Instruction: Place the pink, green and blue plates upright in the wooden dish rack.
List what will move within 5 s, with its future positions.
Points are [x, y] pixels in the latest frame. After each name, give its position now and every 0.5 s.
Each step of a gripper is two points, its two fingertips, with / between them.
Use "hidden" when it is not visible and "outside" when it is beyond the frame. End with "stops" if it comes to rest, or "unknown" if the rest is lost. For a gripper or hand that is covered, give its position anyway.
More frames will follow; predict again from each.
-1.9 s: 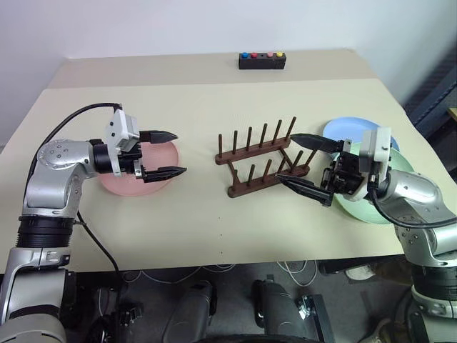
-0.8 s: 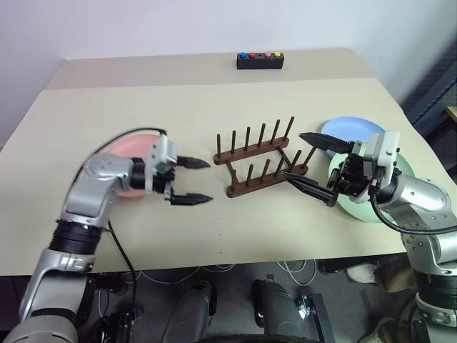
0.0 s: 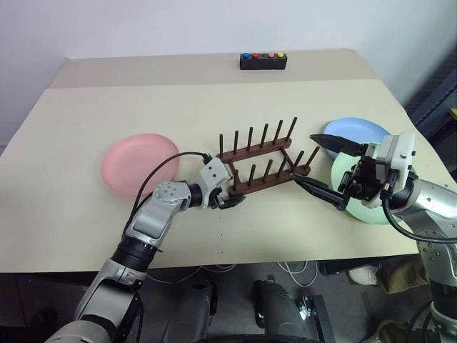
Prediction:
wooden dish rack: [264, 159] [266, 156] [269, 156] [267, 162] [267, 163] [267, 163] [266, 155] [264, 147] [260, 140] stops
left gripper: [235, 179]/[246, 197] [235, 180]/[243, 193] [235, 179]/[241, 191] [234, 169]/[241, 190] [226, 164]/[229, 182] [237, 199]/[239, 205] [239, 187]/[240, 190] [234, 173]/[236, 175] [232, 168]/[234, 170] [232, 160]/[233, 162] [232, 151]/[233, 154]
right gripper: [309, 136]/[290, 174] [313, 136]/[293, 173] [315, 137]/[294, 174] [317, 137]/[295, 174] [307, 160]/[297, 185] [295, 190]/[293, 196] [293, 180]/[291, 182] [290, 170]/[289, 172] [288, 162]/[286, 164] [285, 158]/[283, 160] [282, 154]/[281, 156]

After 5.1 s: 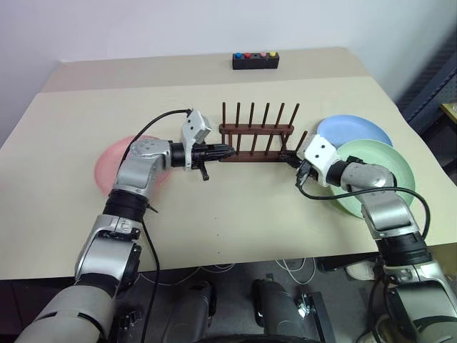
pink plate: [139, 165] [139, 165] [139, 165] [139, 165] [139, 165] [140, 163] [148, 110] [169, 32] [204, 27] [233, 33] [246, 33]
left gripper: [234, 149]/[236, 152] [186, 137]/[188, 140] [138, 125]/[140, 129] [113, 141]/[114, 145] [110, 160]/[108, 163] [109, 166]/[107, 168] [115, 120]/[115, 123] [136, 62]/[138, 66] [170, 62]/[174, 66] [193, 65]/[196, 69] [216, 61]/[217, 66]
right gripper: [281, 154]/[279, 156] [284, 143]/[278, 159] [287, 132]/[277, 161] [285, 130]/[274, 164] [283, 133]/[272, 166] [284, 136]/[271, 169] [281, 125]/[267, 161] [266, 96]/[252, 139] [244, 74]/[238, 116] [236, 82]/[238, 108] [239, 93]/[241, 99]

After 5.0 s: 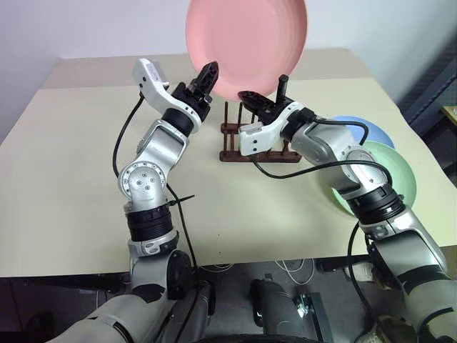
pink plate: [246, 33] [335, 1] [328, 28] [323, 54] [317, 85] [307, 100] [302, 109] stops
left gripper: [216, 61]/[217, 66] [213, 62]/[186, 69] [218, 130]/[200, 104] [213, 146]/[202, 117] [213, 144]/[200, 115] [211, 141]/[198, 114] [210, 138]/[195, 111] [212, 150]/[202, 120] [218, 182]/[218, 146] [228, 183]/[228, 146] [227, 181]/[225, 145]
right gripper: [239, 93]/[241, 99] [295, 43]/[293, 49] [337, 0]/[336, 4] [344, 20]/[343, 24] [332, 58]/[332, 62] [317, 76]/[317, 79] [321, 71]/[322, 76] [346, 85]/[339, 95] [371, 161]/[346, 179] [363, 197]/[344, 214] [357, 209]/[350, 217]

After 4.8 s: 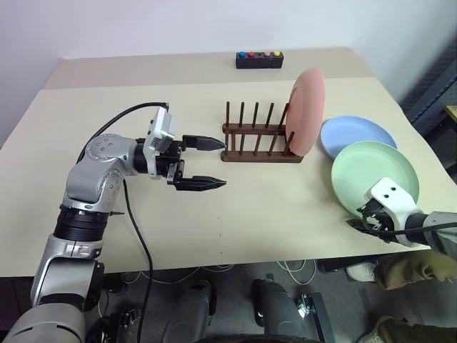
green plate: [373, 182] [377, 180] [399, 129] [383, 38] [327, 8] [292, 36] [284, 63] [268, 76] [271, 71] [273, 79] [270, 99]
left gripper: [227, 182]/[226, 146] [226, 179]/[224, 144] [225, 176]/[224, 141] [206, 158]/[200, 127] [190, 142]/[177, 112] [185, 134]/[168, 105] [187, 134]/[170, 104] [187, 134]/[171, 105] [188, 134]/[172, 105] [191, 134]/[175, 104] [193, 134]/[177, 103]
right gripper: [357, 209]/[346, 221] [358, 208]/[356, 212] [386, 145]/[385, 148] outside [318, 0]/[317, 0] [312, 22]/[310, 24] [299, 50]/[297, 53] [281, 67]/[279, 70] [285, 60]/[284, 64] [287, 66]/[286, 69] [284, 82]/[283, 85]

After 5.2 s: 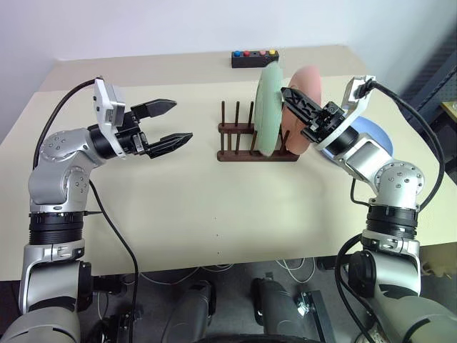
blue plate: [356, 143] [356, 143] [356, 143] [356, 143] [356, 143] [356, 143] [377, 102] [403, 52] [317, 15] [244, 28] [226, 57]
left gripper: [193, 134]/[177, 103] [194, 134]/[178, 103] [195, 134]/[179, 103] [236, 174]/[224, 138] [258, 178]/[243, 144] [259, 174]/[243, 141] [255, 162]/[236, 132] [248, 146]/[227, 119] [231, 140]/[207, 121] [204, 139]/[179, 120] [190, 139]/[165, 120]
right gripper: [282, 87]/[281, 91] [293, 73]/[292, 81] [308, 56]/[305, 67] [361, 129]/[349, 142] [351, 152]/[328, 174] [349, 149]/[326, 168] [374, 99]/[359, 111] [400, 33]/[396, 38] [335, 6]/[333, 8] [261, 2]/[259, 5] [235, 34]/[233, 38]

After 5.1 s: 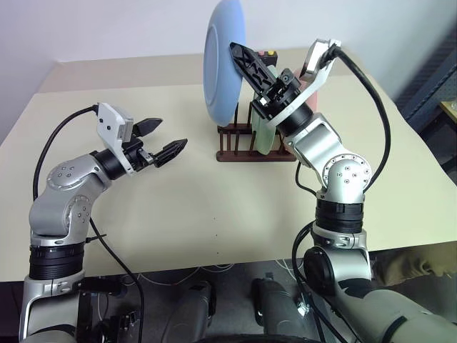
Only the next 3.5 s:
blue plate: [224, 61] [233, 75] [235, 90] [234, 102] [231, 109] stops
left gripper: [188, 139]/[163, 120] [193, 143]/[169, 123] [195, 141]/[170, 122] [196, 141]/[171, 121] [196, 140]/[171, 121] [194, 143]/[172, 122] [191, 149]/[172, 124] [188, 157]/[174, 129]
right gripper: [231, 42]/[230, 46] [239, 57]/[237, 60] [238, 75]/[237, 78] [234, 84]/[234, 87] [229, 79]/[230, 84] [250, 96]/[247, 110] [286, 126]/[277, 154] [321, 154]/[307, 193]

